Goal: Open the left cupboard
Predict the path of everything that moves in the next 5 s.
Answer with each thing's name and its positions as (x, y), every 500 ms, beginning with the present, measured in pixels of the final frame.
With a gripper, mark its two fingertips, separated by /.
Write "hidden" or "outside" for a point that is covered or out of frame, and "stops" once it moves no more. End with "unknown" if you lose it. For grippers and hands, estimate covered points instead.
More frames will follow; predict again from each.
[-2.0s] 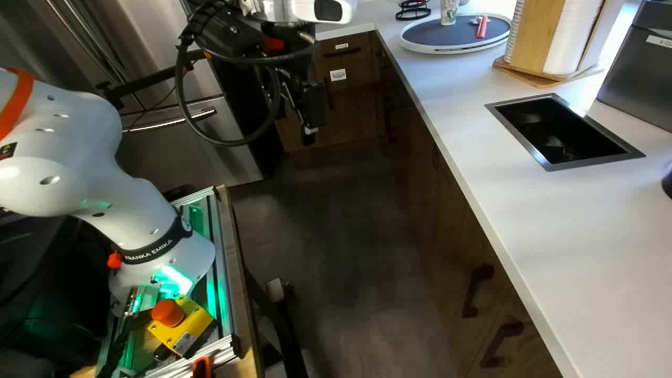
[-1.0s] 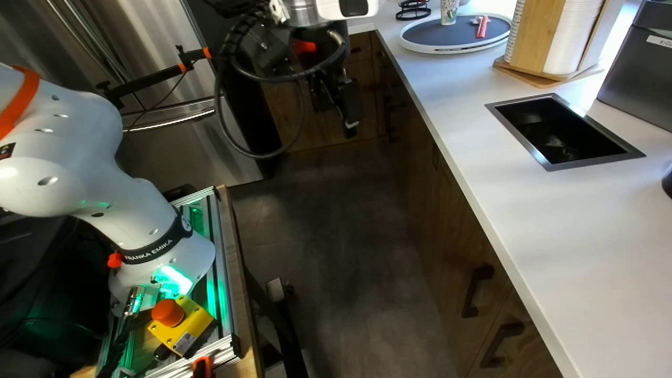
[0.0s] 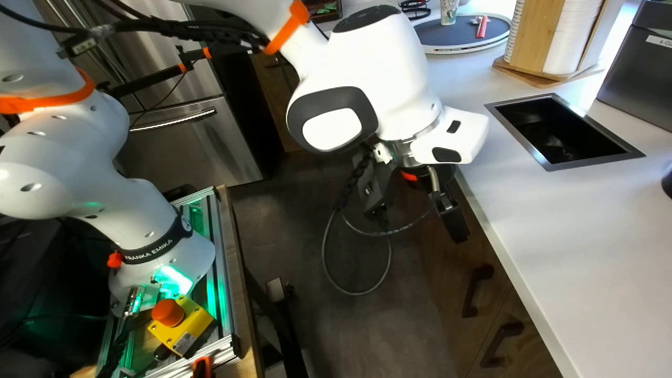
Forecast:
wooden cupboard door with black handle: (450, 249) (450, 249) (450, 249) (450, 249) (450, 249) (450, 249) (442, 249) (435, 250) (422, 250) (410, 248) (400, 246)
gripper: (461, 239)/(441, 204) (465, 258)/(446, 221) (464, 304)/(448, 261) (468, 298)/(453, 258) (483, 288)/(470, 258) (490, 287)/(483, 272) (484, 281)/(482, 276) (453, 284)/(452, 278) (416, 283)/(416, 278) (393, 281)/(393, 276) (373, 284)/(375, 275)

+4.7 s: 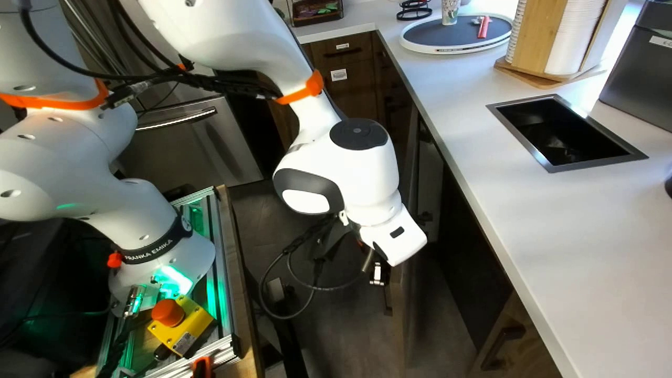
wooden cupboard door with black handle: (404, 247) (396, 245) (388, 244) (382, 243) (382, 243) (382, 243) (382, 243) (382, 243) (381, 243) (370, 240) (355, 232)
gripper: (387, 281)/(387, 276) (354, 291)/(360, 272) (308, 291)/(331, 258) (261, 297)/(294, 262) (282, 282)/(307, 240) (369, 234)/(374, 219) (392, 236)/(392, 235) (386, 264)/(386, 264) (367, 275)/(367, 275) (341, 270)/(341, 270) (296, 245)/(297, 245)

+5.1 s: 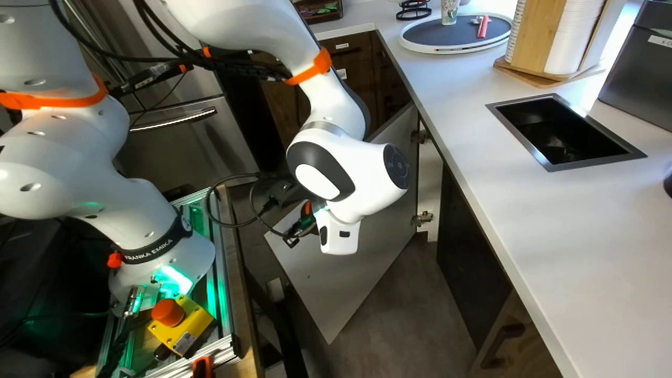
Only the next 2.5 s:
wooden cupboard door with black handle: (351, 230) (344, 223) (339, 218) stops
gripper: (287, 237)/(288, 237) (271, 217)/(271, 217) (266, 218)/(266, 218) (283, 247)/(283, 247) (281, 263)/(288, 247) (300, 264)/(303, 238)

